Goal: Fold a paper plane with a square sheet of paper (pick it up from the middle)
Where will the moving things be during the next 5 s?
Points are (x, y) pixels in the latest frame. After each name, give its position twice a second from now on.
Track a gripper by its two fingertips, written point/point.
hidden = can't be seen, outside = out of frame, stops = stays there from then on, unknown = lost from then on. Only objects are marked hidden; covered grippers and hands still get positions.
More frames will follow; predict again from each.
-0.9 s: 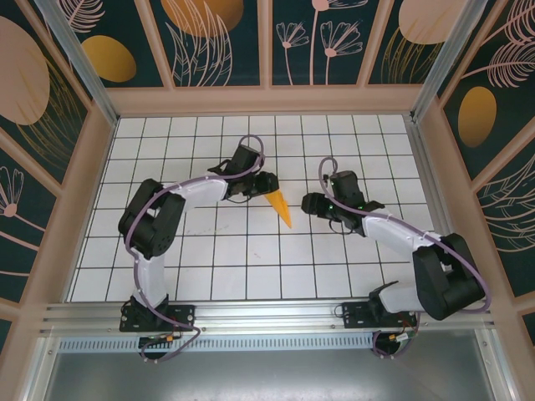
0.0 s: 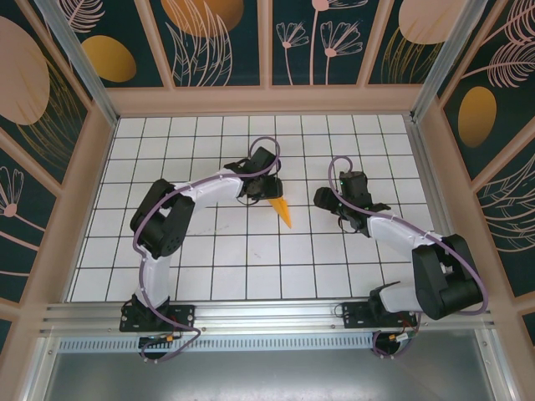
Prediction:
orange paper plane: (276, 197) (278, 194) (286, 192) (289, 195) (285, 197) (283, 197) (282, 198) (281, 197) (282, 195) (284, 183) (286, 166)
robot's left gripper: (265, 193)/(277, 192) (266, 197)/(266, 197) (280, 183)/(280, 183) (279, 193)/(279, 193) (274, 195)/(275, 195) (273, 196)/(273, 196) (272, 197)/(273, 196) (265, 198)/(269, 197) (240, 192)/(256, 186) (219, 194)/(243, 185) (212, 199)/(237, 190)
robot's right gripper: (320, 196)/(337, 201) (320, 195)/(336, 201) (314, 191)/(330, 197) (298, 198)/(313, 202) (286, 203)/(298, 206) (282, 205)/(292, 208) (280, 206)/(289, 208) (283, 208)/(287, 208) (284, 206)/(285, 206) (285, 192)/(285, 192) (291, 172)/(291, 172)

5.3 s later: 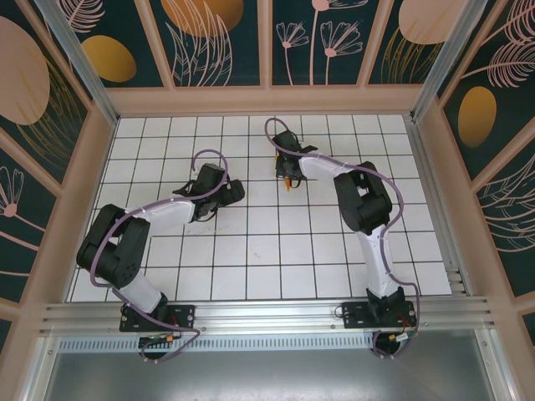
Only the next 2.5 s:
robot's left gripper: (212, 199)/(237, 190) (212, 199)/(237, 190) (195, 172)/(221, 161) (140, 184)/(166, 168) (130, 198)/(159, 186) (138, 187)/(168, 180)
robot's right gripper: (288, 171)/(290, 171) (286, 169)/(292, 170) (299, 133)/(319, 138) (381, 157)/(406, 175) (377, 181)/(404, 195) (368, 175)/(396, 183)

